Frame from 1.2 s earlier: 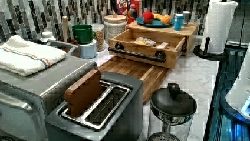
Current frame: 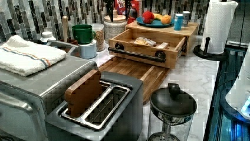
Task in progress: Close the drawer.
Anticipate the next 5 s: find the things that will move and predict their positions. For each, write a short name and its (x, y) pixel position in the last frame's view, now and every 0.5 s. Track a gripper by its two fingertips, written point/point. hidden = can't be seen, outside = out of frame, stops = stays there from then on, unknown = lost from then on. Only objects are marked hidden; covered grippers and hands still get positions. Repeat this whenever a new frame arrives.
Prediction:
wooden drawer with black handle: (147, 48) (147, 48) (147, 48) (147, 48) (148, 47) (151, 45) (154, 43) (157, 41) (160, 39) stops
black robot gripper: (112, 22)/(129, 18) (112, 37)/(127, 32) (115, 52)/(121, 49) (120, 64)/(121, 63) (125, 65)/(127, 65) (129, 59)/(131, 58) (133, 53)/(135, 52) (139, 50)/(140, 49) (145, 48)/(146, 48) (147, 48)/(148, 47) (147, 47)/(149, 47)

